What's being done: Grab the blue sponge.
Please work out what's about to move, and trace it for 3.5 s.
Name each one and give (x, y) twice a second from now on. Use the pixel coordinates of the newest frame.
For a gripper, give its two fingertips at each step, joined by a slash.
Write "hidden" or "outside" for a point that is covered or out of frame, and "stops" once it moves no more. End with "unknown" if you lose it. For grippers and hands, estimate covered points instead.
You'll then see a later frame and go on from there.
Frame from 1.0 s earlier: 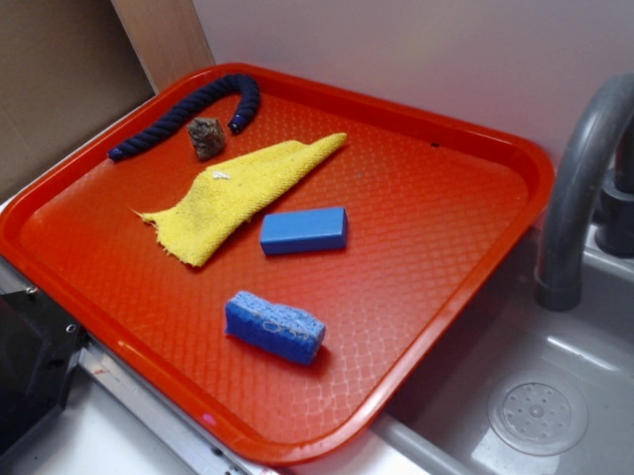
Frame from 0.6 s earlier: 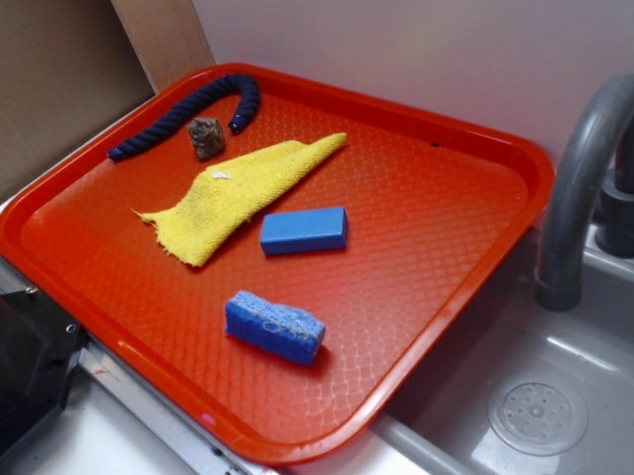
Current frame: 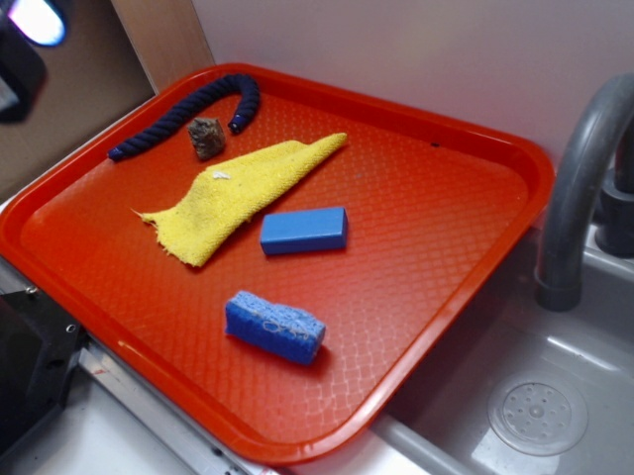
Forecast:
blue sponge: (274, 328) (274, 328) (274, 328) (274, 331) (274, 334) (261, 310) (192, 177) (170, 49)
robot's right gripper: (79, 26)/(57, 78) (220, 121)/(180, 187) (278, 214)/(238, 286) (288, 275)/(252, 346) (301, 328)/(269, 393) (296, 349)/(280, 388) (221, 168)/(226, 203) (176, 6)/(207, 23)

